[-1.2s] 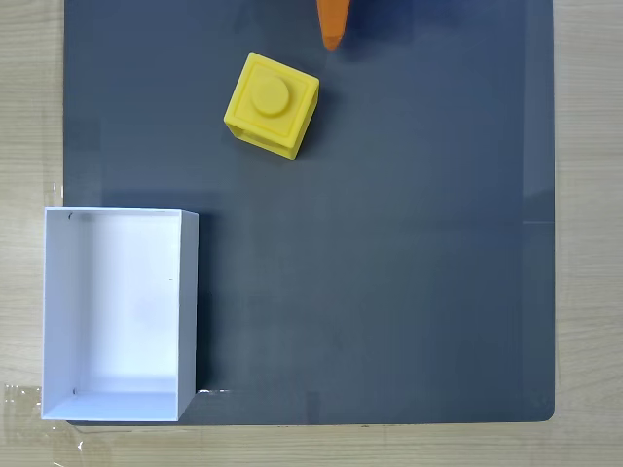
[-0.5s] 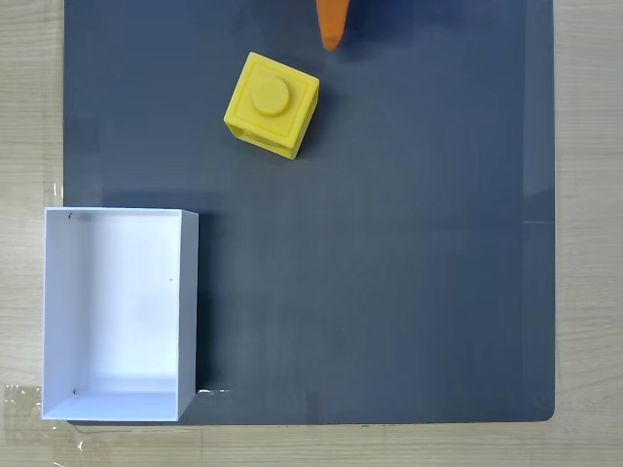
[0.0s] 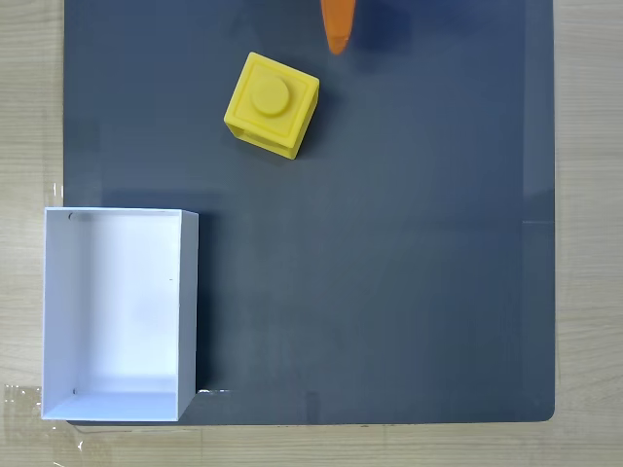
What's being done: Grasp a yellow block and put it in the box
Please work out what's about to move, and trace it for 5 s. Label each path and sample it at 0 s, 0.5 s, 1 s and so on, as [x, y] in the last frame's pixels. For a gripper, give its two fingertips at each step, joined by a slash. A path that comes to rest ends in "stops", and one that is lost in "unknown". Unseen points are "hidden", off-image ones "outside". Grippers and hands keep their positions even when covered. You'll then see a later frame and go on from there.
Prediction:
yellow block: [273, 105] [273, 105] [273, 105] [273, 105] [273, 105] [273, 105] [273, 105] [272, 103] [272, 99] [252, 209] [126, 326]
gripper: [342, 63]/[344, 62] [359, 102]/[362, 101] [248, 96]/[252, 97] [217, 89]/[302, 91] [226, 93]/[318, 99] [276, 53]/[366, 42] [284, 49]/[370, 37] [284, 74]/[364, 65] [282, 89]/[309, 85] [313, 183]/[350, 175] [34, 315]/[82, 323]

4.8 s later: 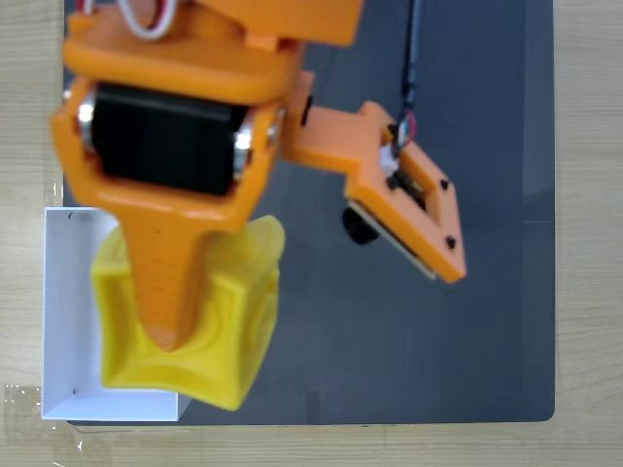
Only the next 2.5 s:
yellow block: [187, 307] [34, 354] [64, 346] [95, 339] [107, 336] [107, 336]
gripper: [166, 283]/[217, 284] [24, 323]/[63, 329] [94, 308]/[125, 312] [108, 305]/[180, 308] [107, 308]/[181, 310] [160, 219]/[217, 224]

